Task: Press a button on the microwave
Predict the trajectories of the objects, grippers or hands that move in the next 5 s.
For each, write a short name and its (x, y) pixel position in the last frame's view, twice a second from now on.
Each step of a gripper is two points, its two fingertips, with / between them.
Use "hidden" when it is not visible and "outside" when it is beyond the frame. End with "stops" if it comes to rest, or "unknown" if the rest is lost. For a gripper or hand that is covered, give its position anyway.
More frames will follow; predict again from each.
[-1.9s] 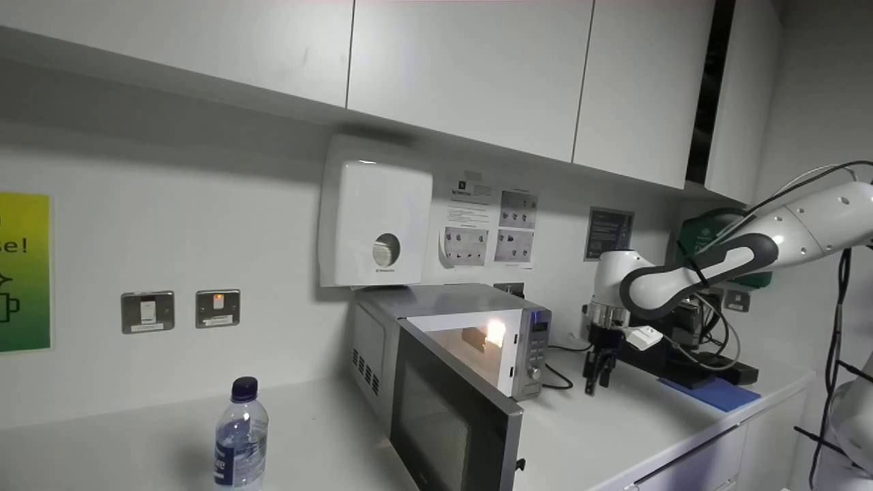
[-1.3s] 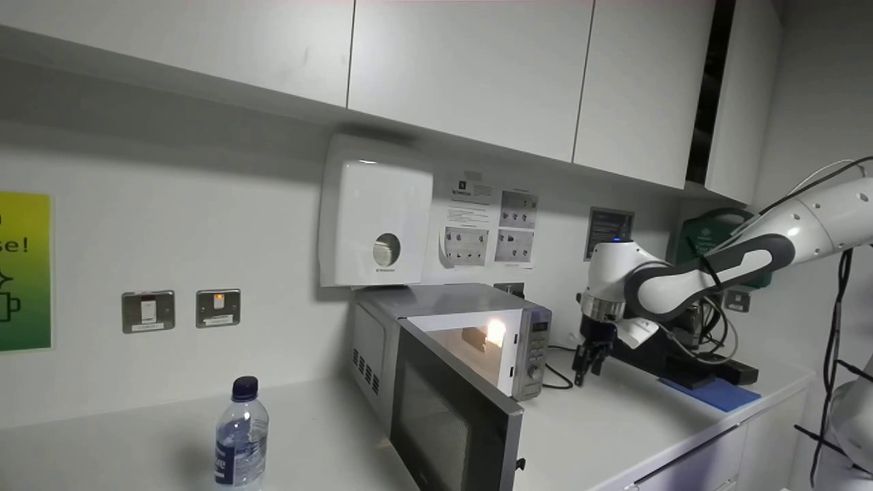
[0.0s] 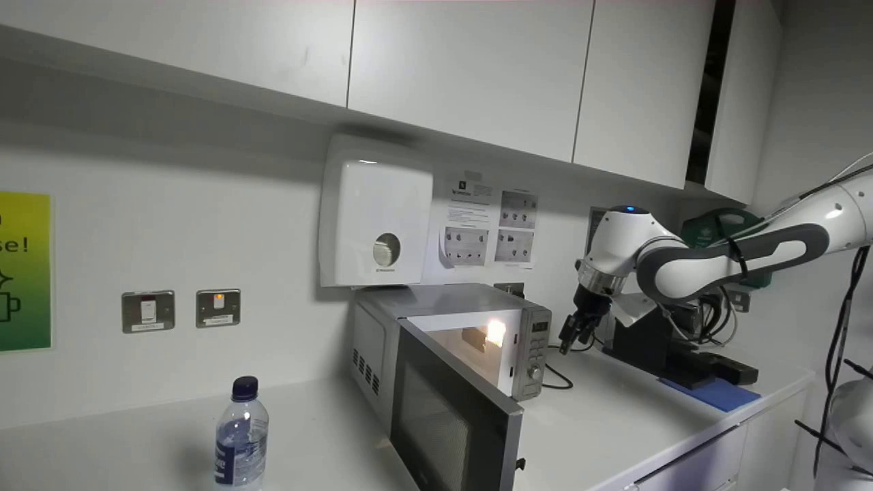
gripper: (580, 341)/(562, 353) (559, 327)/(543, 336) (572, 329)/(556, 345) (577, 353)/(563, 368) (558, 373)/(549, 379) (559, 373)/(553, 384) (576, 378)/(569, 389) (593, 395)/(591, 397) (622, 408)/(622, 408) (643, 403)/(643, 403) (608, 390)/(608, 390)

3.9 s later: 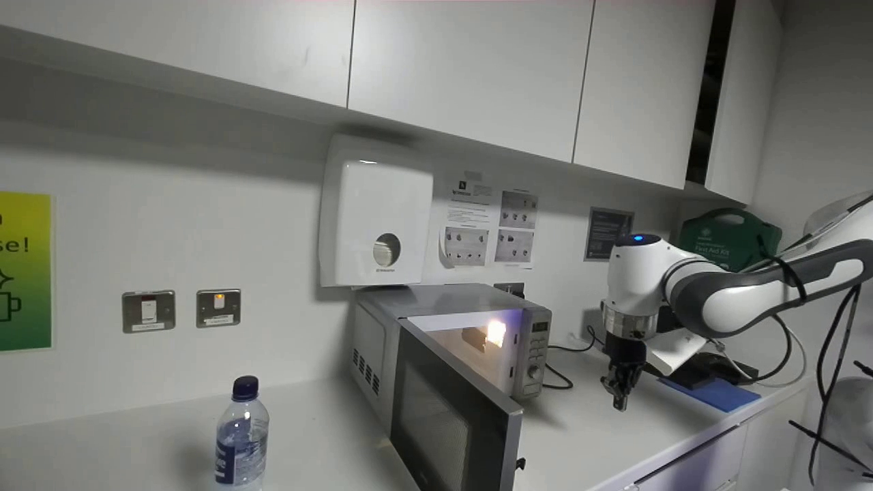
gripper: (617, 406)/(617, 406) (644, 404)/(643, 404) (608, 389)/(608, 390) (608, 391)/(608, 392) (607, 398)/(607, 399) (591, 394)/(591, 394) (575, 392)/(575, 392) (565, 399)/(565, 399) stops

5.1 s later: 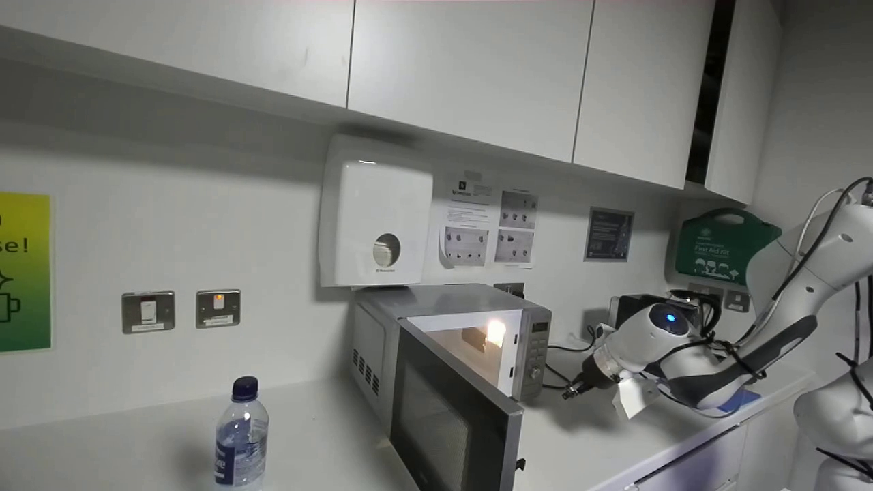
gripper: (564, 396)/(563, 396) (555, 395)/(554, 395) (546, 397)/(546, 397) (534, 392)/(534, 392) (531, 392)/(531, 392) (529, 390)/(529, 390) (529, 390)/(529, 390) (529, 390)/(529, 390) (530, 384)/(529, 384) (533, 388)/(533, 388) (547, 404)/(547, 404)

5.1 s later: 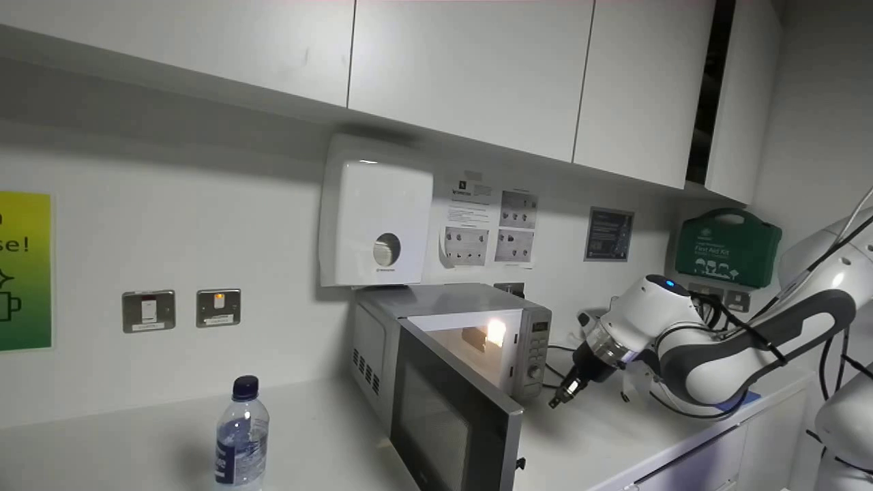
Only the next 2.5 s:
gripper: (549, 404)/(549, 404) (575, 392)/(575, 393) (593, 384)/(593, 384) (598, 380)/(598, 380) (599, 376)/(597, 379) (602, 366)/(597, 381)

